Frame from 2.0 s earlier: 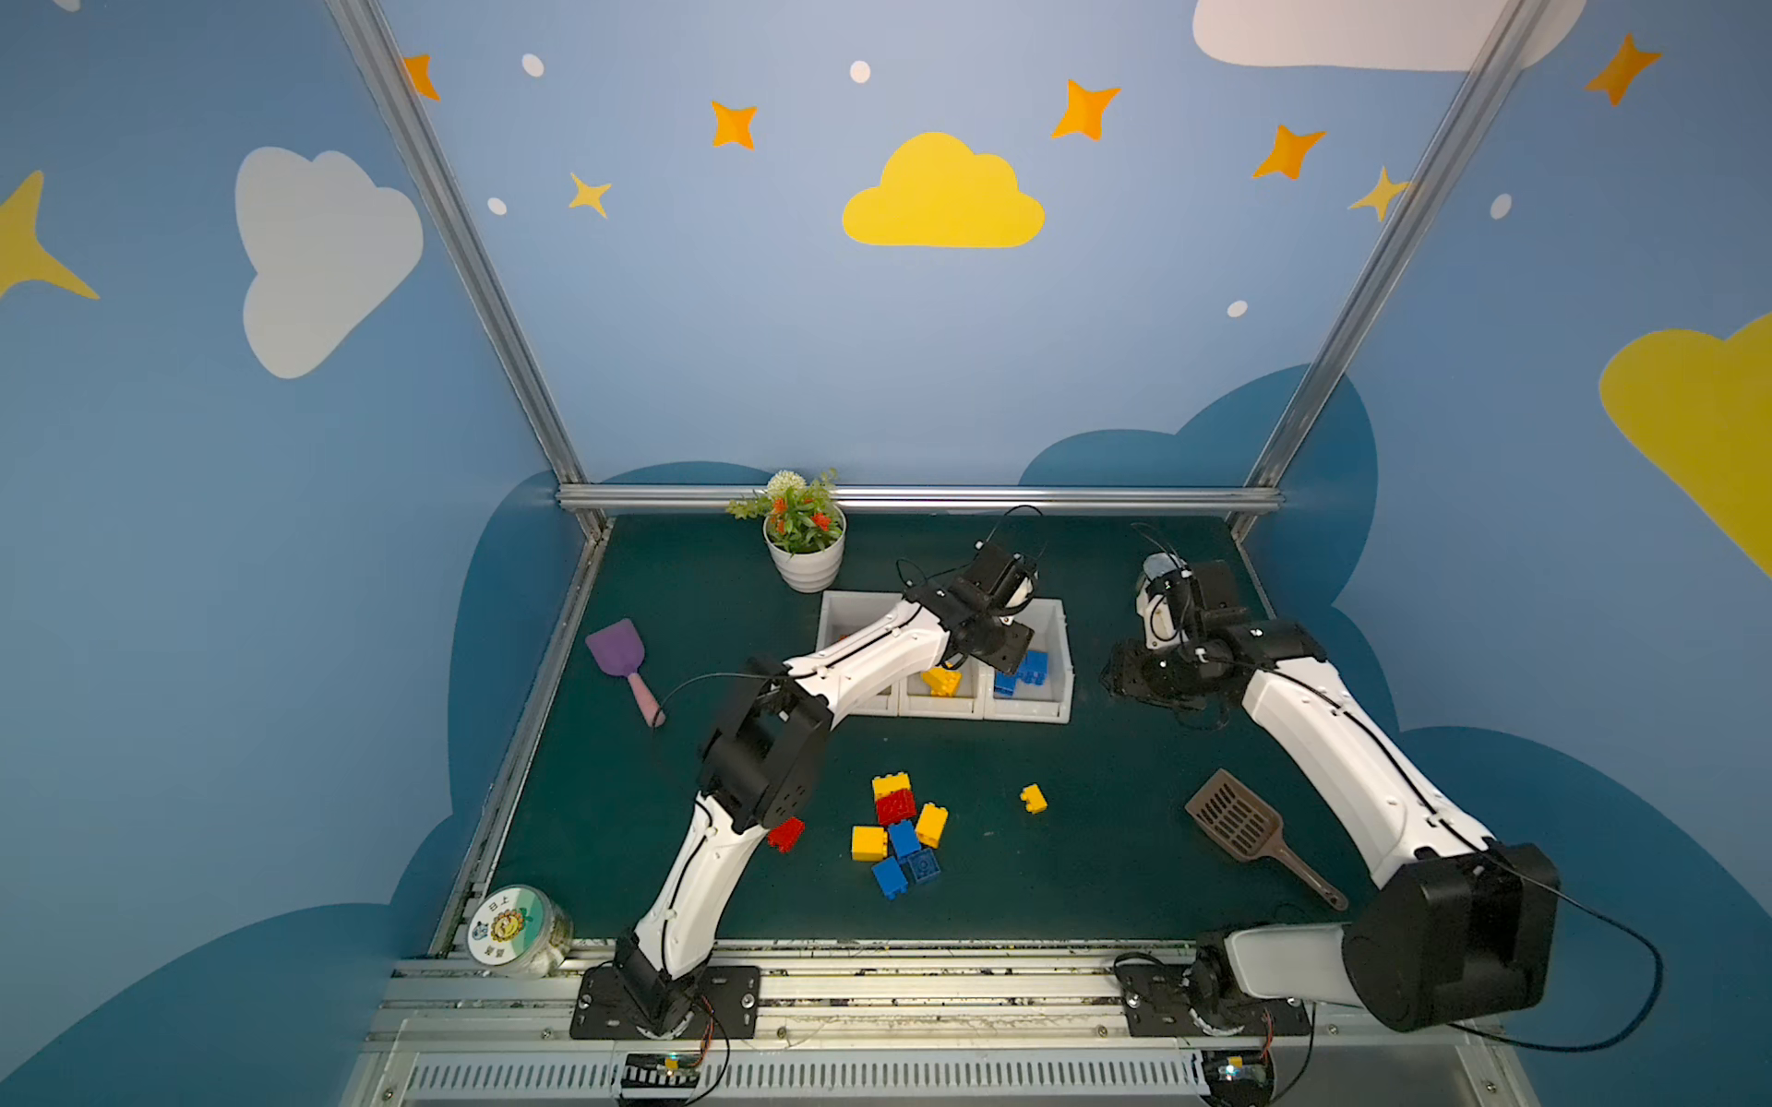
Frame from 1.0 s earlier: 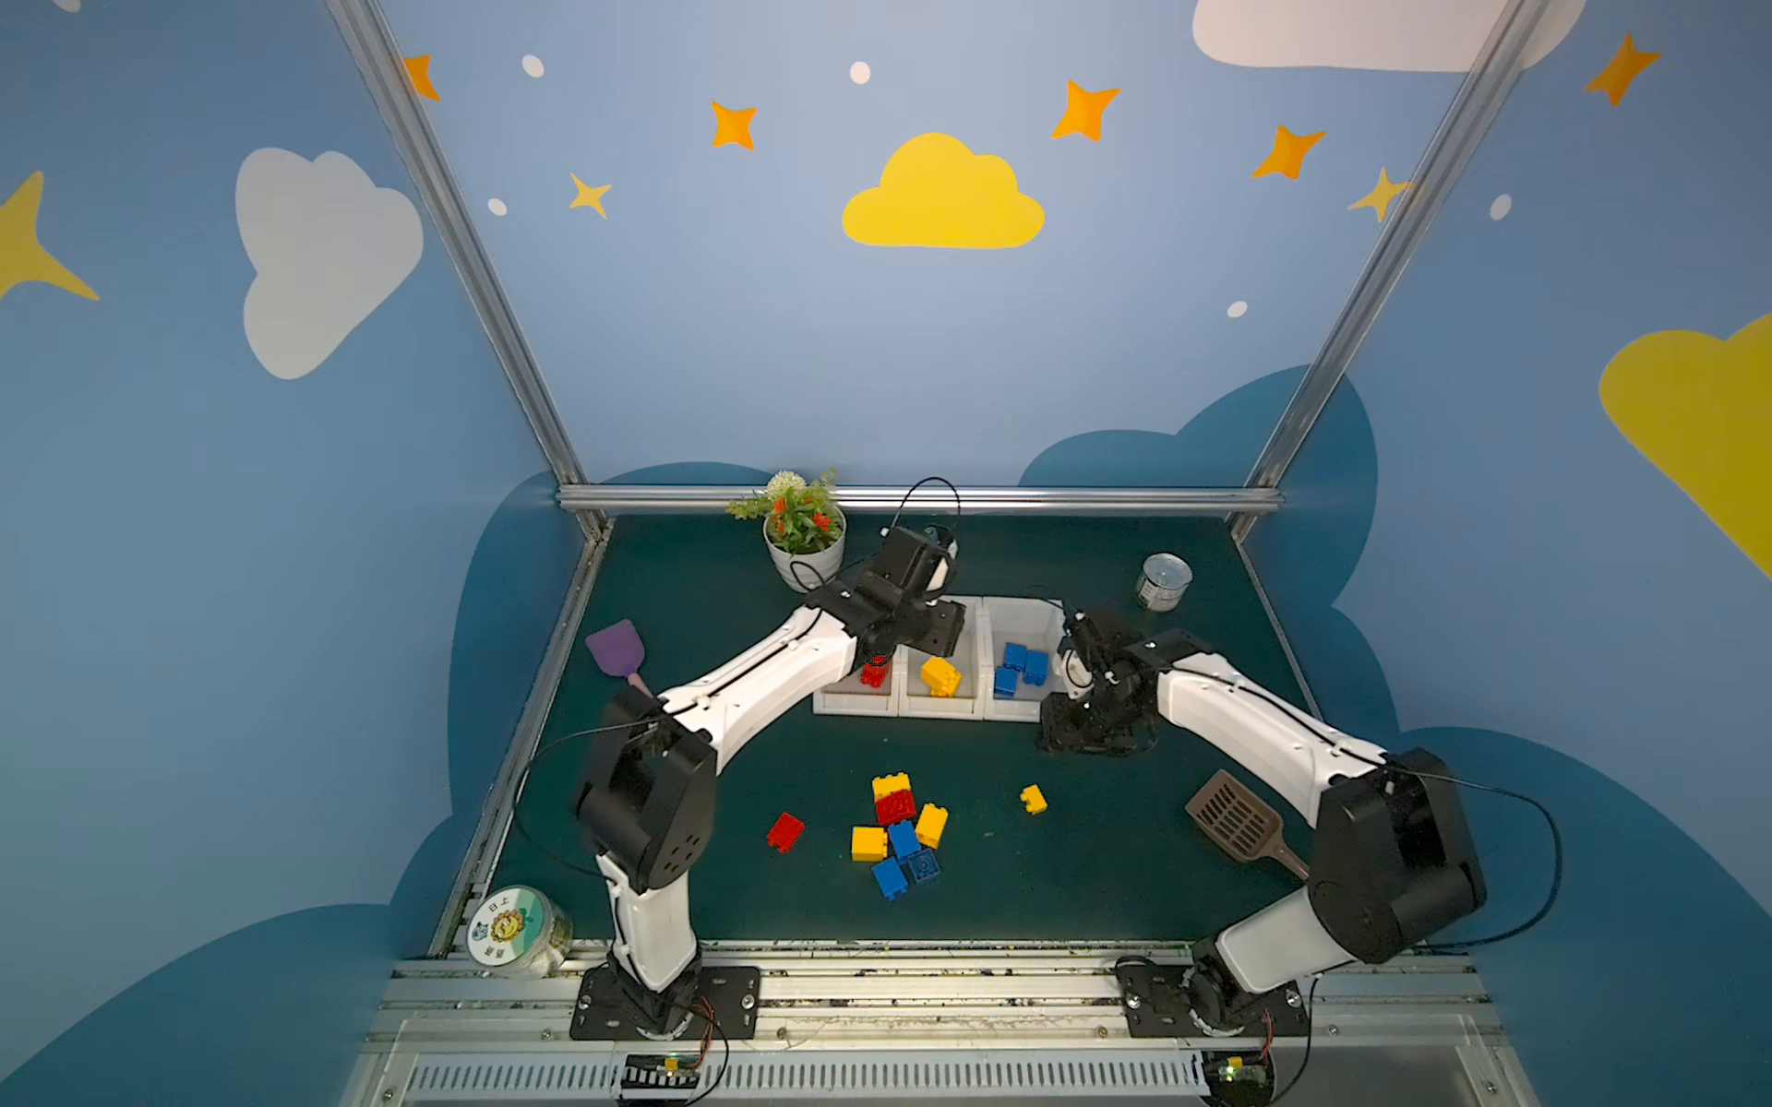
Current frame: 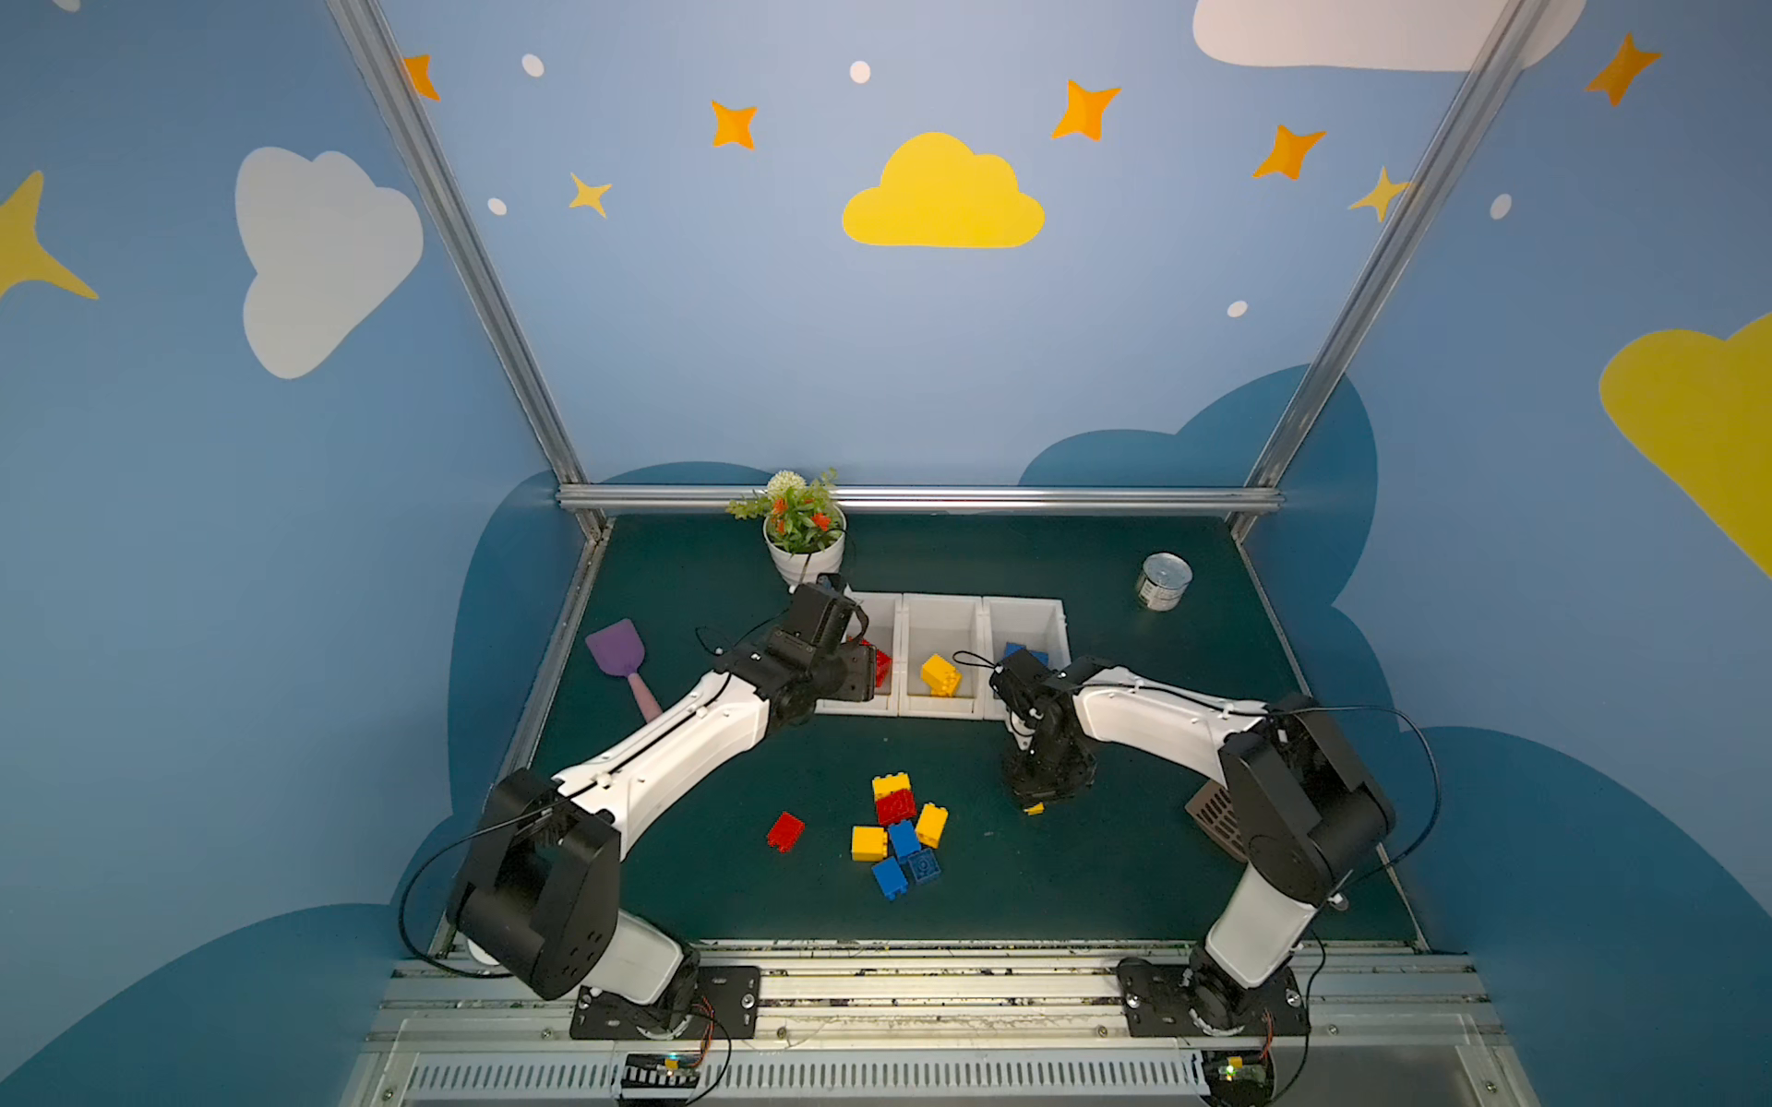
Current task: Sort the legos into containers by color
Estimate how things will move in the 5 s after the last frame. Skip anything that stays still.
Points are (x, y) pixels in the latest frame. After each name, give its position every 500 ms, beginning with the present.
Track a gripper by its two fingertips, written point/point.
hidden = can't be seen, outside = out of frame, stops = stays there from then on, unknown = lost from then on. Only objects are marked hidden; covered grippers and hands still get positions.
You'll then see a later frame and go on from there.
small yellow lego brick: (1033, 800) (1024, 786) hidden hidden hidden (944, 650) stops
square red lego brick: (786, 833) (786, 833) (786, 833) (786, 833) (786, 833) (786, 833) (786, 833) (791, 835) (808, 831) (832, 736) (847, 678)
left gripper: (856, 700)/(872, 681) (842, 726)/(858, 705) (831, 750)/(845, 725) (831, 753)/(845, 728) (826, 759)/(840, 734) (799, 802)/(822, 784) (779, 837)/(808, 825) (780, 844)/(809, 835) (795, 837)/(823, 831) (820, 743)/(849, 738) (836, 680)/(866, 673)
right gripper: (1019, 797)/(1047, 800) (995, 751)/(1021, 756) (936, 642)/(958, 656) (936, 642)/(958, 656) (936, 642)/(958, 658) (951, 629)/(969, 648) (971, 639)/(989, 657) (979, 649)/(1000, 666) (983, 650)/(1006, 667) stops

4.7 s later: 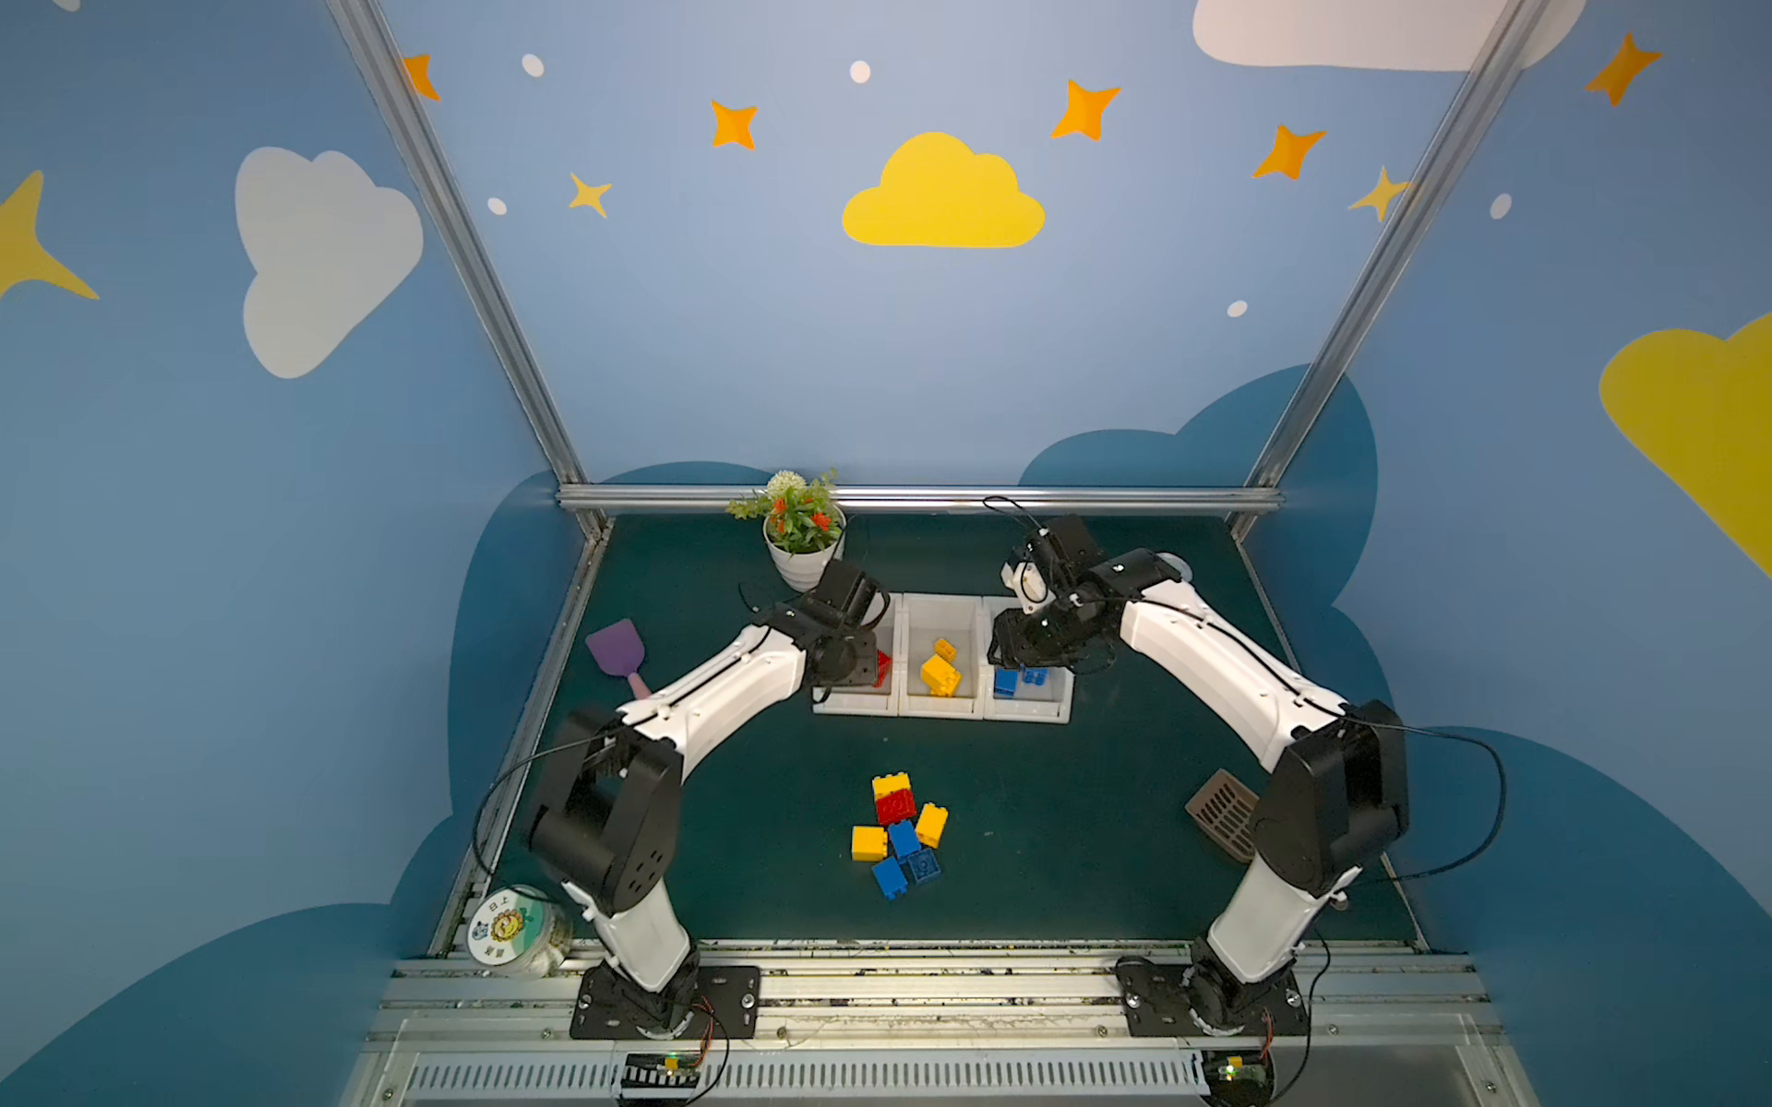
yellow lego brick: (889, 786) (889, 786) (889, 786) (889, 786) (889, 786) (890, 786) (891, 786) (904, 743) (930, 652) (942, 638) (947, 645)
left gripper: (831, 684)/(861, 678) (839, 677)/(869, 670) (839, 675)/(875, 667) (839, 675)/(873, 665) (806, 673)/(828, 655) (763, 710)/(779, 688) (753, 736)/(770, 714) (755, 742)/(772, 720) stops
right gripper: (991, 650)/(1011, 667) (998, 652)/(1017, 669) (1002, 653)/(1022, 670) (951, 699)/(971, 718) (897, 742)/(916, 761) (871, 771)/(902, 778) (876, 780)/(908, 778) (891, 738)/(920, 738) (919, 646)/(945, 653) (925, 625)/(951, 634) (922, 628)/(950, 639)

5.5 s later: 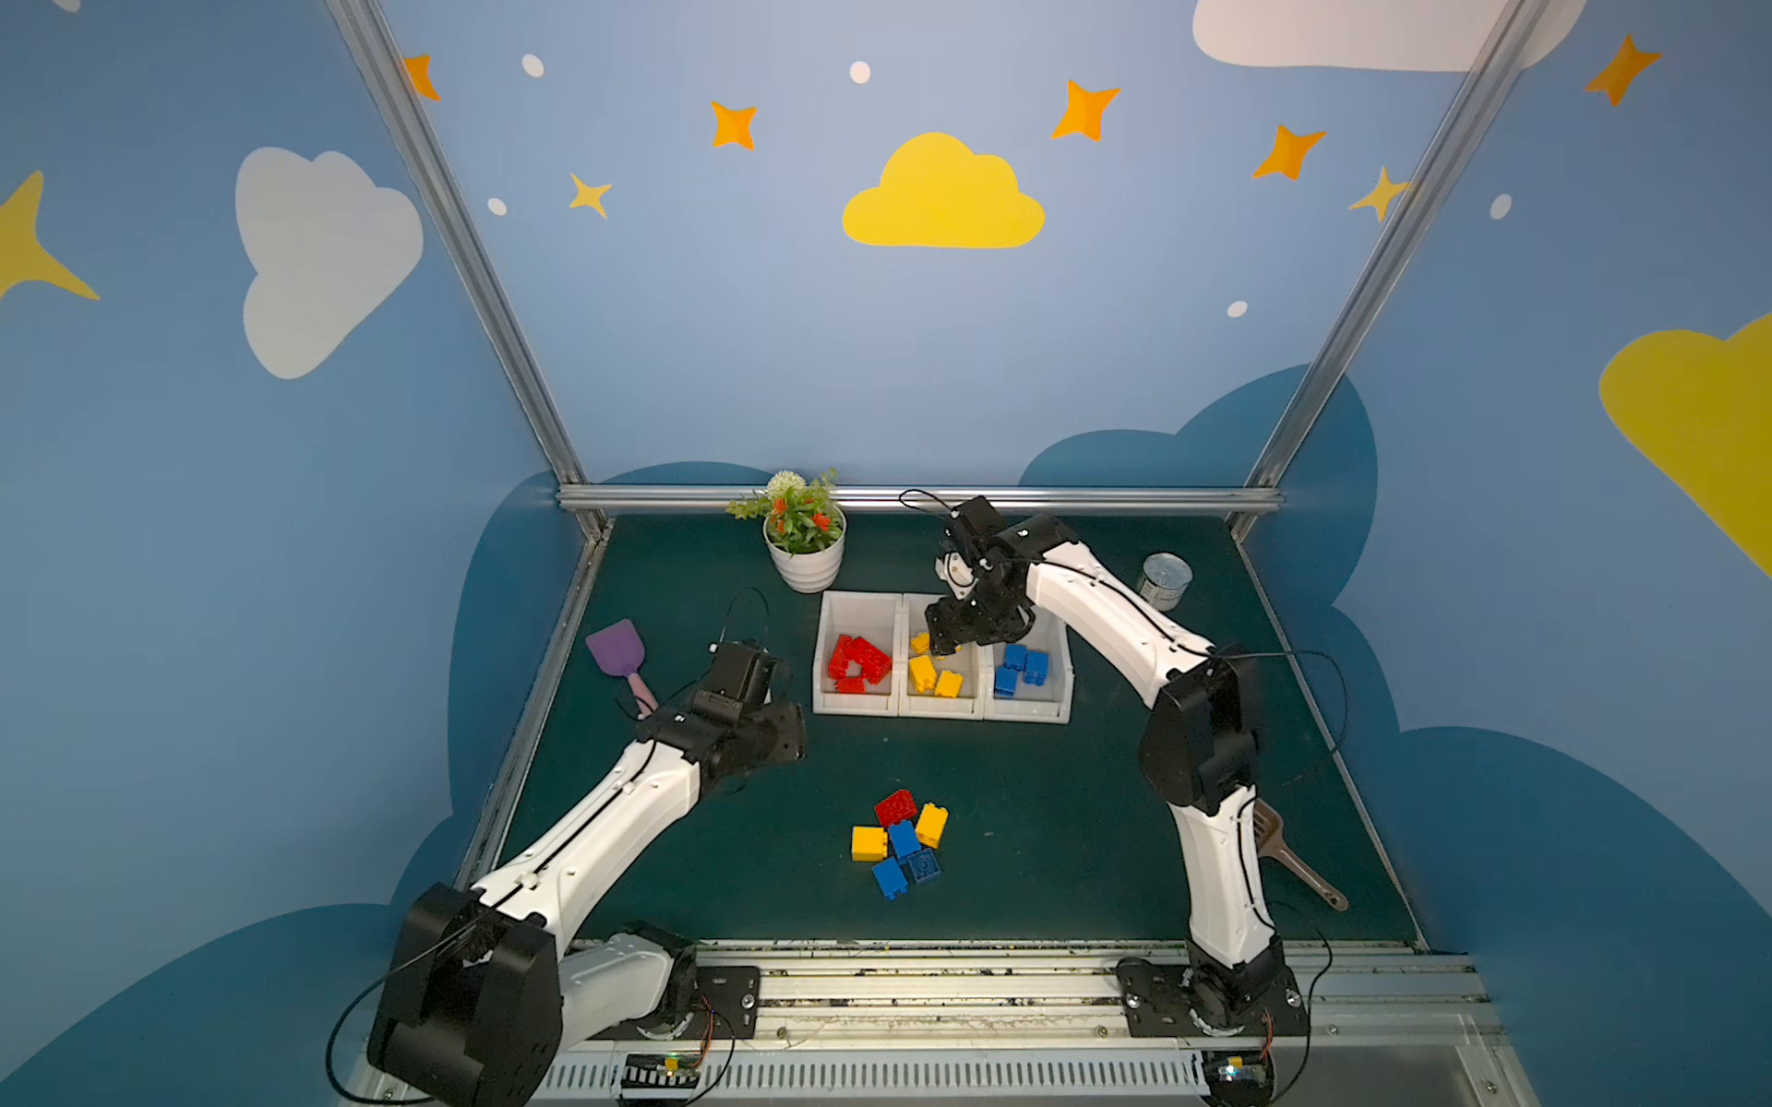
long red lego brick: (894, 808) (894, 808) hidden hidden (883, 811) (872, 744) hidden (875, 645) stops
left gripper: (786, 764)/(803, 739) (850, 800)/(875, 782) (883, 816)/(913, 803) (881, 815)/(909, 802) (875, 812)/(902, 800) (861, 747)/(889, 742) (847, 661)/(869, 650) (856, 664)/(878, 650) (852, 663)/(877, 646) (821, 660)/(841, 639) (787, 682)/(805, 658)
right gripper: (930, 639)/(955, 650) (956, 640)/(977, 657) (969, 648)/(988, 664) (969, 648)/(988, 664) (969, 648)/(988, 664) (969, 648)/(988, 664) (972, 648)/(991, 664) (972, 648)/(991, 664) (970, 664)/(989, 681) (934, 728)/(953, 747) (913, 784)/(939, 795)

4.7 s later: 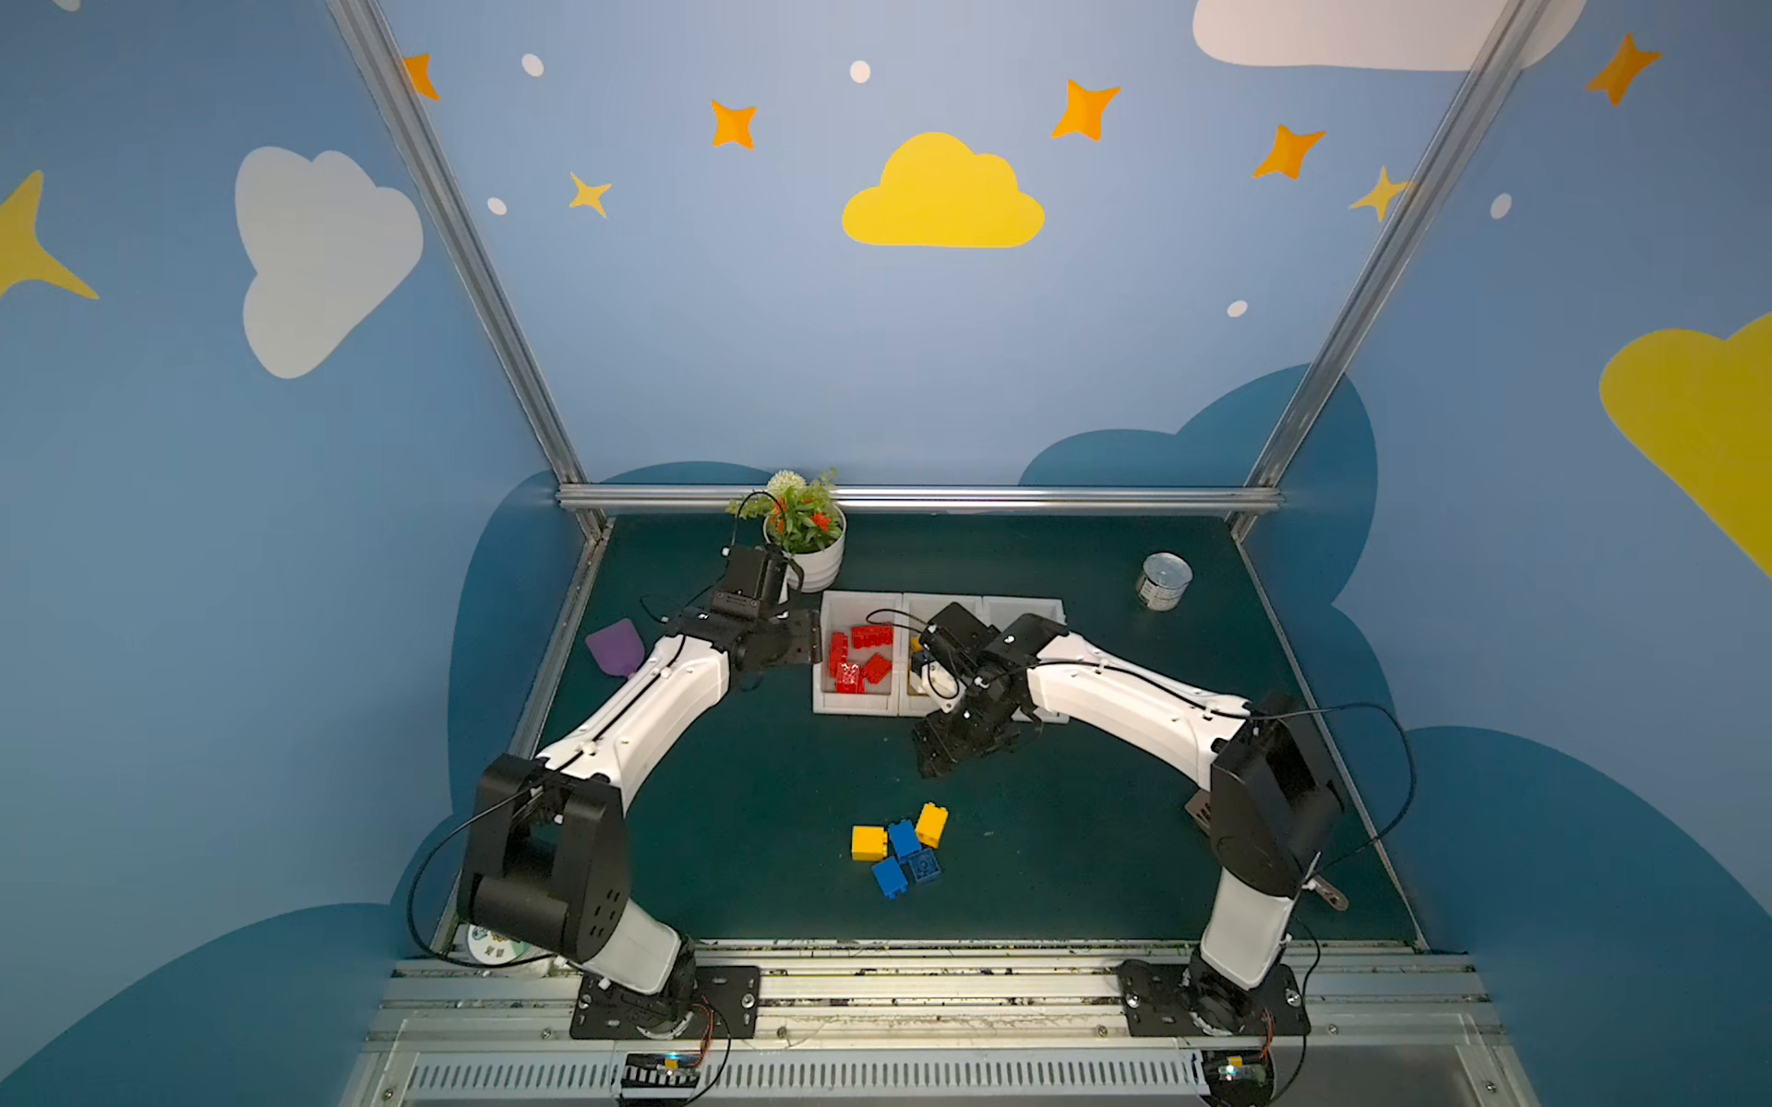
yellow lego brick: (930, 825) (930, 825) (937, 827) (951, 826) (959, 814) (947, 684) (951, 660) stops
left gripper: (797, 667)/(817, 645) (781, 692)/(797, 667) (776, 699)/(793, 674) (775, 700)/(792, 675) (775, 700)/(792, 675) (780, 709)/(796, 684) (781, 713)/(797, 689) (803, 753)/(823, 730) (831, 801)/(854, 782) (858, 850)/(886, 833) (857, 859)/(886, 845)
right gripper: (919, 756)/(939, 775) (908, 803)/(939, 808) (917, 809)/(950, 810) (932, 812)/(963, 808) (941, 803)/(970, 796) (930, 675)/(958, 676) (927, 647)/(960, 650) stops

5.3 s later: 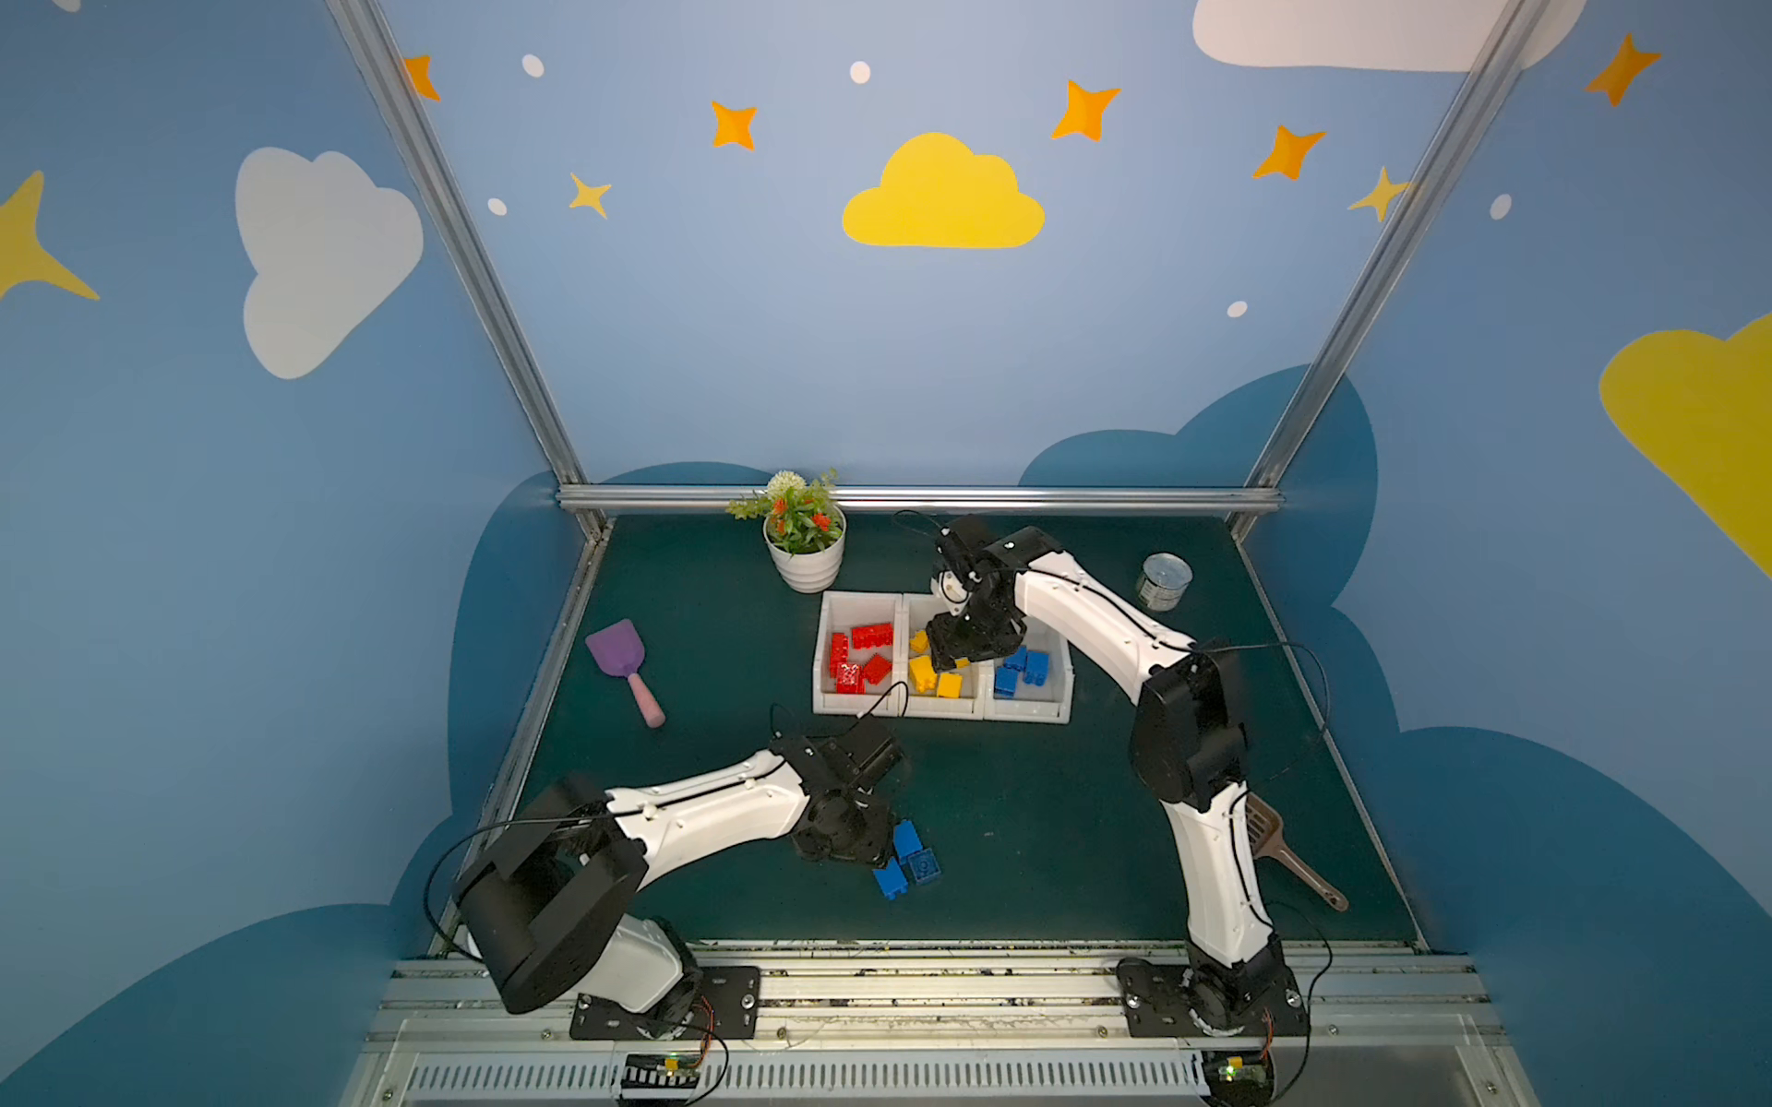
blue lego brick: (903, 839) (903, 839) (903, 839) (903, 839) (903, 839) (903, 839) (903, 839) (903, 839) (906, 839) (916, 825) (958, 756)
left gripper: (858, 861)/(886, 847) (858, 861)/(886, 847) (881, 795)/(906, 780) (904, 730)/(927, 712) (927, 664)/(947, 645) (879, 664)/(897, 644) (831, 664)/(848, 643) (787, 669)/(803, 646) (762, 692)/(774, 667) (743, 712)/(751, 684) (746, 716)/(754, 689)
right gripper: (936, 659)/(963, 661) (936, 659)/(963, 661) (955, 660)/(981, 666) (975, 661)/(999, 671) (994, 661)/(1016, 675) (965, 693)/(988, 708) (937, 725)/(961, 741) (911, 758)/(937, 773) (897, 800)/(927, 803) (895, 819)/(927, 814) (937, 749)/(968, 747)

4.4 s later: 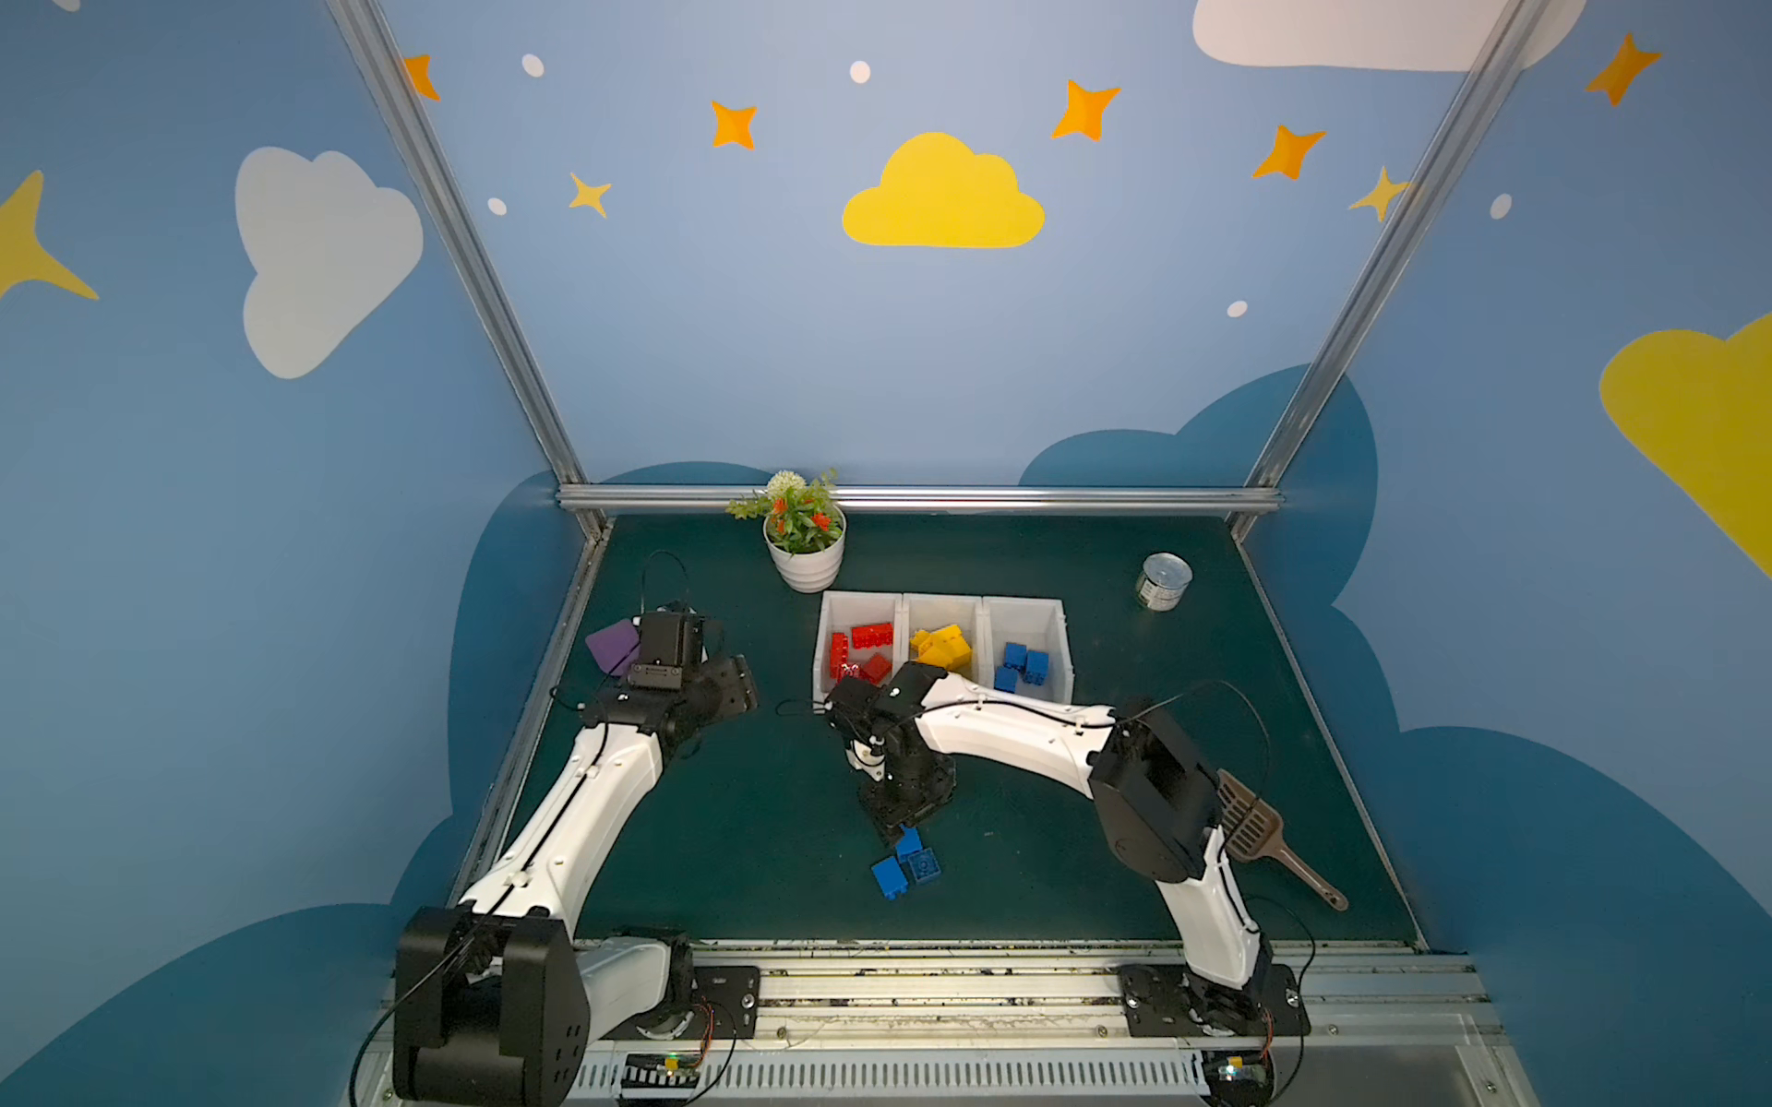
blue lego brick: (908, 839) (950, 769) (991, 700) (1022, 666) (1035, 685) stops
left gripper: (742, 711)/(750, 684) (745, 716)/(753, 688) (748, 720)/(757, 692) (752, 722)/(760, 695) (755, 722)/(764, 695) (772, 733)/(783, 706) (810, 765)/(830, 737) (874, 831)/(904, 808) (912, 882)/(944, 867) (930, 853)/(959, 844) (970, 766)/(997, 759)
right gripper: (886, 833)/(919, 827) (929, 763)/(960, 760) (971, 693)/(1000, 693) (998, 649)/(1026, 652) (1002, 646)/(1032, 651) (1005, 650)/(1036, 655) (1017, 645)/(1045, 654) (1031, 638)/(1056, 651) (1034, 646)/(1059, 657) (1051, 641)/(1074, 655) (1090, 625)/(1109, 646)

